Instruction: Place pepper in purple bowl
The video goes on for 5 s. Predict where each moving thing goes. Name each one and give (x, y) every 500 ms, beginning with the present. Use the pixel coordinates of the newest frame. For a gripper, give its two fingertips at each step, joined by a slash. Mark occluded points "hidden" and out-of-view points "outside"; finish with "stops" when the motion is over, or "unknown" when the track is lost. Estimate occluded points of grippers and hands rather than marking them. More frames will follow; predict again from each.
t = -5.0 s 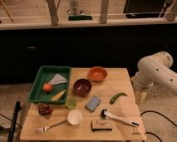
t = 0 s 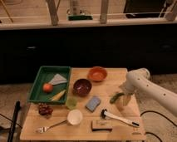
green chili pepper: (117, 97) (117, 97) (115, 95) (113, 94) (111, 92) (108, 90) (106, 88) (104, 86) (101, 84) (99, 82) (97, 80)
robot's right gripper: (125, 106)/(119, 89) (126, 106)/(120, 90) (124, 106)/(118, 90) (121, 105)/(114, 91) (119, 101)/(116, 96) (119, 96)/(118, 95) (122, 90)/(121, 89) (116, 86)/(115, 85) (109, 84)/(108, 83) (101, 82)/(100, 81) (96, 80)/(96, 79)

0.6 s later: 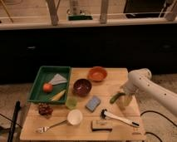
green chili pepper: (117, 97) (115, 95) (113, 93) (110, 91) (108, 89) (105, 87) (103, 85) (101, 84) (98, 82) (96, 80) (92, 81)
robot's right gripper: (126, 106)/(121, 90) (123, 106)/(116, 90) (121, 104)/(114, 92) (119, 100)/(117, 97) (119, 95)/(119, 94) (122, 88)/(121, 87) (114, 86)/(114, 85) (107, 84)/(106, 83) (100, 82)/(99, 81) (95, 80)/(95, 79) (90, 79)/(89, 79)

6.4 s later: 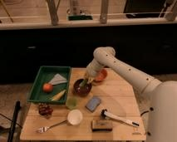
green chili pepper: (85, 82) (85, 83) (85, 83) (84, 82) (84, 86) stops
robot's right gripper: (86, 82)/(85, 82) (86, 83)/(85, 82) (87, 85)/(83, 81) (90, 88)/(79, 77) (91, 87)/(78, 75) stops

